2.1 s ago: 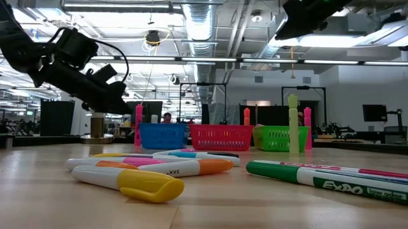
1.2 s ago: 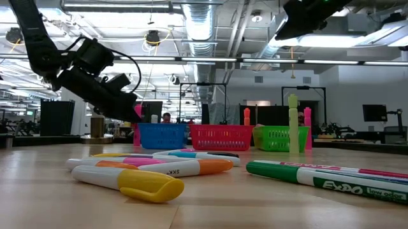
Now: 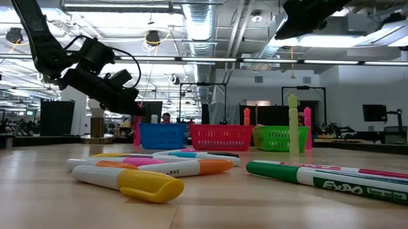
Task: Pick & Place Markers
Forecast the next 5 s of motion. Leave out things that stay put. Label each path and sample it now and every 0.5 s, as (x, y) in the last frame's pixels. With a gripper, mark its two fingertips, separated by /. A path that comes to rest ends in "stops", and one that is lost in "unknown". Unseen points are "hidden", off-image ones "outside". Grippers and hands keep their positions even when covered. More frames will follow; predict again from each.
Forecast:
pink highlighter: (138, 125) (138, 124) (158, 109) (183, 90) (208, 71) (207, 87) (206, 102) (205, 104) (203, 107) (205, 119) (207, 131)
robot's left gripper: (140, 115)/(145, 116) (142, 115)/(143, 116) (144, 86)/(145, 85) (168, 46)/(169, 45) (209, 59)/(210, 57) (211, 90)/(212, 89) (211, 91)/(213, 90) (211, 92)/(212, 91) (208, 96)/(209, 95) (207, 96)/(210, 95) (192, 30)/(193, 24)
robot's right gripper: (275, 39)/(279, 39) (275, 39)/(279, 39) (275, 39)/(279, 39) (275, 39)/(279, 39) (275, 39)/(279, 39) (276, 40)/(280, 40) (275, 40)/(280, 41) (275, 39)/(280, 42) (272, 39)/(277, 43) (274, 42)/(278, 47) (295, 67)/(301, 69)

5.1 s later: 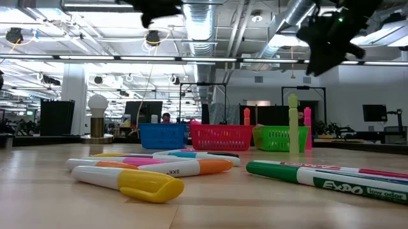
pink highlighter: (308, 128) (308, 128) (308, 128) (308, 128) (308, 128) (307, 128) (306, 123) (301, 99) (266, 66) (236, 87) (221, 118)
robot's left gripper: (182, 14)/(183, 6) outside outside outside outside outside outside outside outside outside outside
robot's right gripper: (307, 75)/(313, 76) (313, 88)/(322, 89) (299, 100)/(313, 103) (295, 112)/(310, 113) (292, 122)/(308, 122) (296, 121)/(307, 121) (300, 121)/(303, 121) (296, 91)/(300, 91) (262, 58)/(265, 59) (222, 77)/(225, 78) (218, 102)/(222, 102)

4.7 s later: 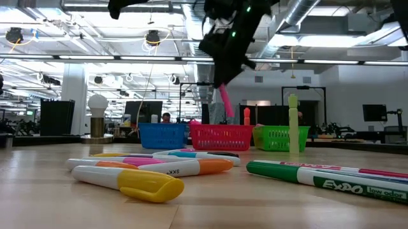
pink highlighter: (224, 95) (218, 133) stops
robot's right gripper: (216, 88)/(219, 88) (218, 102)/(224, 102) (210, 86)/(219, 87) (255, 31)/(261, 34) (290, 5)/(300, 13) (285, 32)/(294, 39) (275, 24)/(285, 34) (285, 15)/(291, 24) (296, 48)/(302, 51) (309, 59)/(317, 63) (304, 74)/(310, 77)

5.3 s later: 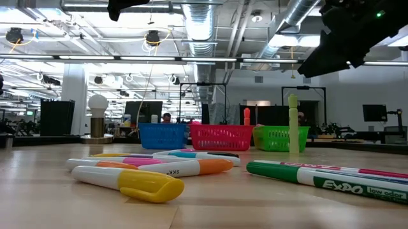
yellow highlighter: (294, 124) (294, 124) (294, 124) (294, 124) (294, 124) (294, 124) (294, 124) (289, 117) (284, 110) (264, 72) (238, 81)
robot's right gripper: (298, 73)/(304, 77) (295, 93)/(302, 95) (289, 86)/(297, 88) (287, 86)/(296, 89) (284, 91)/(294, 93) (284, 105)/(294, 105) (284, 108)/(292, 109) (286, 109)/(288, 109) (276, 91)/(278, 92) (256, 53)/(258, 55) (229, 69)/(231, 70)

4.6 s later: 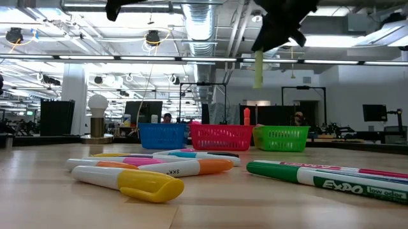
yellow highlighter: (259, 64) (233, 85) (228, 105) (223, 126) (221, 134) stops
robot's left gripper: outside outside outside outside (147, 5)/outside (144, 25)/(145, 18) (143, 28)/(146, 21) (142, 27)/(146, 21) (145, 8)/(150, 5) (148, 7)/(153, 4) (153, 20)/(158, 17)
robot's right gripper: (254, 52)/(256, 54) (227, 74)/(229, 75) (219, 94)/(221, 95) (220, 96)/(226, 97) (219, 96)/(226, 97) (233, 87)/(237, 86) (246, 61)/(249, 62) (261, 69)/(265, 71) (254, 85)/(257, 86) (251, 88)/(255, 90) (250, 92)/(254, 94)

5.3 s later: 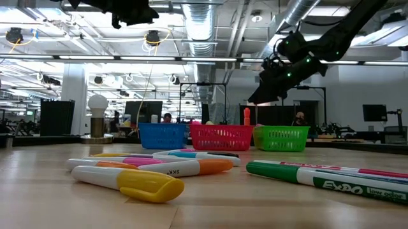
orange highlighter: (247, 127) (247, 127) (247, 127) (247, 127) (247, 127) (249, 125) (244, 93) (239, 92) (235, 101) (238, 110) (241, 120)
robot's left gripper: (154, 21)/(159, 18) (154, 24)/(158, 21) (154, 25)/(158, 23) (154, 26)/(158, 23) (154, 28)/(158, 25) (154, 28)/(159, 25) (154, 29)/(159, 26) (159, 27)/(163, 21) (166, 20)/(168, 12) stops
robot's right gripper: (247, 101)/(252, 103) (244, 108)/(249, 110) (244, 108)/(249, 110) (241, 112)/(247, 113) (241, 112)/(244, 112) (245, 111)/(246, 111) (242, 78)/(243, 79) (233, 76)/(233, 77) (229, 81)/(230, 82) (231, 84)/(232, 85) (235, 90)/(237, 91)

